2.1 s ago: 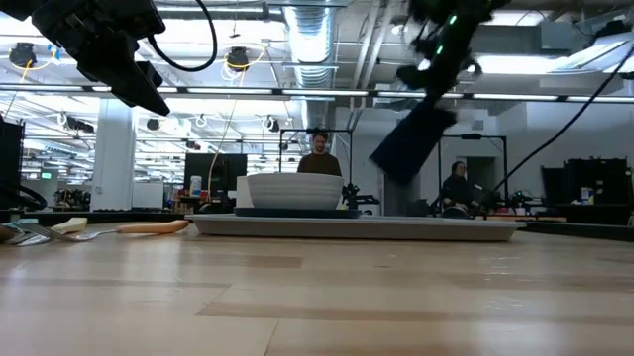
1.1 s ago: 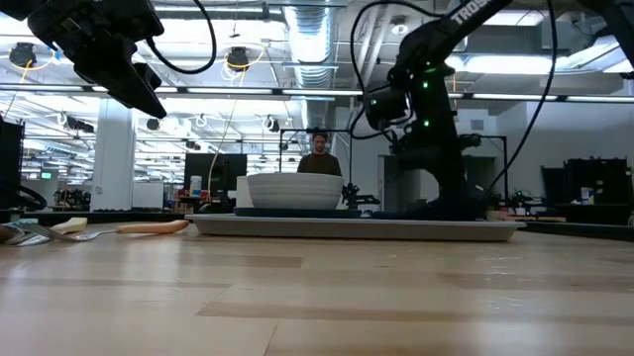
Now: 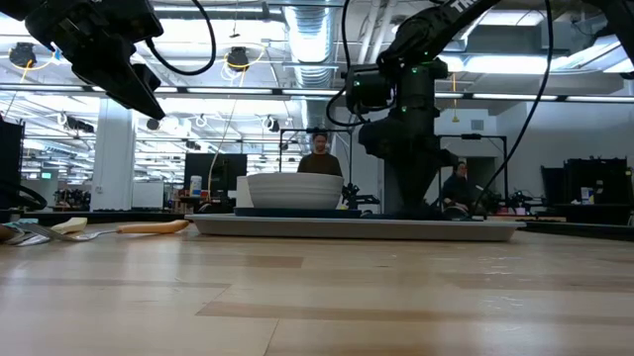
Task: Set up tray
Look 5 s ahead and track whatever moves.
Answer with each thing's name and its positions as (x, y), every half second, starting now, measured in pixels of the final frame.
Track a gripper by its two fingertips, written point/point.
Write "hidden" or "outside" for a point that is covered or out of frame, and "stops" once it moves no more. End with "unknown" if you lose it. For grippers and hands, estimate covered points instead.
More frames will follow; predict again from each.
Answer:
dark blue napkin: (421, 216) (421, 216) (421, 217) (421, 218) (421, 218) (421, 218) (423, 218) (432, 218) stops
robot's left gripper: (164, 115)/(157, 109) (164, 115)/(157, 109) (164, 115)/(157, 109) (164, 115)/(157, 109) (164, 115)/(157, 109) (164, 115)/(157, 108) (164, 115)/(157, 108) (166, 114)/(159, 107) (165, 114)/(158, 107) (162, 116)/(155, 109) (130, 141)/(124, 133)
robot's right gripper: (408, 204)/(412, 205) (409, 205)/(415, 204) (397, 203)/(399, 200) (396, 203)/(396, 202) (411, 216)/(405, 214) (422, 227)/(417, 225) (421, 231)/(421, 229) (437, 234)/(440, 233) (432, 230)/(434, 229) (421, 203)/(424, 203) (443, 187)/(445, 188)

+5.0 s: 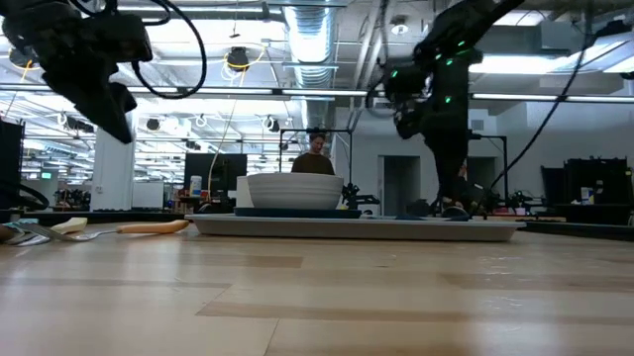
robot's left gripper: (130, 141)/(124, 133) (114, 168)/(111, 164) (146, 167)/(147, 166) (146, 197)/(153, 198) (146, 220)/(154, 224) (150, 222)/(159, 224) (160, 211)/(170, 210) (167, 198)/(178, 196) (157, 208)/(169, 205) (150, 229)/(163, 229) (145, 236)/(157, 237)
robot's right gripper: (443, 187)/(445, 188) (396, 128)/(406, 137) (368, 88)/(373, 103) (370, 82)/(373, 98) (374, 73)/(375, 92) (374, 74)/(375, 93) (375, 75)/(376, 93) (379, 80)/(379, 97) stops

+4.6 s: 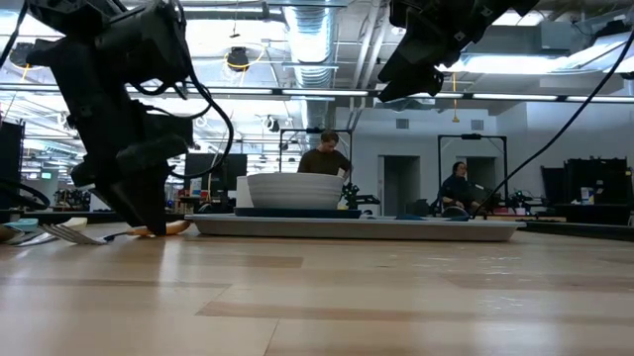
orange-handled fork: (120, 232) (112, 232) (105, 231) (96, 225) (145, 181) (215, 112) (242, 90) (262, 81) (276, 82) (266, 96) (259, 101)
robot's left gripper: (150, 234)/(163, 234) (142, 236)/(152, 238) (131, 242)/(135, 243) (121, 237)/(124, 237) (168, 189)/(168, 190) (241, 108)/(238, 111) (270, 81)/(268, 84) (286, 72)/(287, 74) (300, 73)/(302, 74) (289, 90)/(289, 92) (275, 104)/(274, 105)
robot's right gripper: (380, 81)/(381, 98) (381, 82)/(381, 99) (381, 82)/(381, 99) (381, 82)/(381, 99) (368, 65)/(369, 84) (366, 60)/(369, 83) (358, 35)/(362, 58) (349, 31)/(359, 61) (344, 27)/(354, 58) (354, 52)/(353, 70) (331, 80)/(332, 77)

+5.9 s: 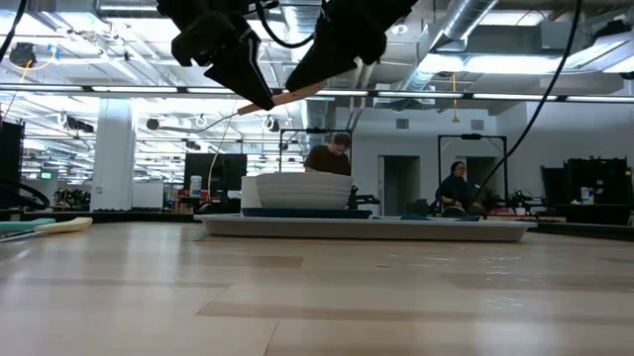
orange-handled fork: (247, 109) (250, 111) (253, 113) (281, 111) (347, 102) (405, 114) (426, 152) (414, 179) (413, 196) (416, 208) (417, 209)
robot's left gripper: (273, 106)/(272, 107) (274, 105)/(273, 106) (275, 104)/(274, 105) (282, 97)/(282, 98) (258, 55)/(265, 52) (237, 71)/(244, 66) (225, 98)/(225, 94) (215, 110)/(215, 107) (210, 126)/(209, 125) stops
robot's right gripper: (289, 91)/(291, 85) (294, 100)/(295, 96) (298, 103)/(298, 100) (309, 112)/(309, 110) (365, 94)/(368, 93) (408, 95)/(414, 95) (435, 148)/(444, 150) (411, 179)/(419, 180) (409, 193)/(418, 194) (411, 207)/(420, 207) (414, 208)/(423, 208)

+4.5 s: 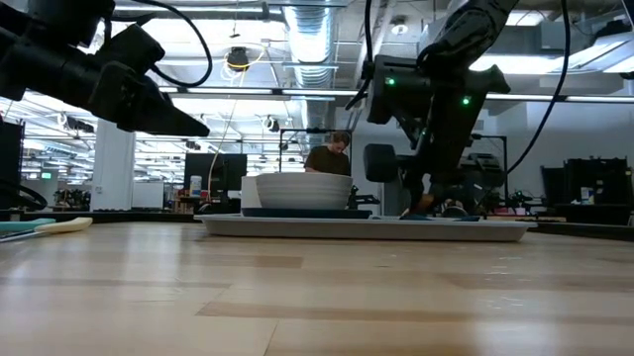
robot's left gripper: (209, 130)/(207, 128) (209, 130)/(207, 128) (209, 129)/(207, 128) (209, 130)/(206, 129) (195, 160)/(191, 159) (169, 178)/(175, 172) (115, 174)/(126, 169) (65, 188)/(77, 183) (14, 192)/(21, 185) outside outside
robot's right gripper: (411, 207)/(420, 207) (414, 208)/(423, 208) (414, 212)/(426, 212) (410, 212)/(430, 212) (386, 160)/(402, 159) (379, 121)/(393, 118) (384, 111)/(398, 107) (390, 114)/(404, 110) stops

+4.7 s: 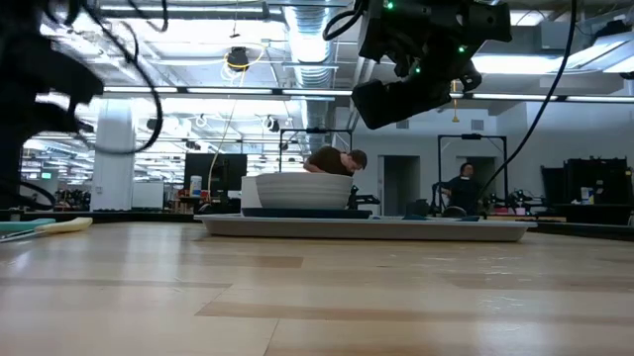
teal-handled spoon: (15, 227) (15, 227) (15, 227) (15, 227) (15, 227) (15, 227) (15, 227) (13, 227) (9, 213) (28, 162) (62, 99)
robot's left gripper: outside outside outside outside outside outside outside outside outside outside (43, 67)/(43, 67)

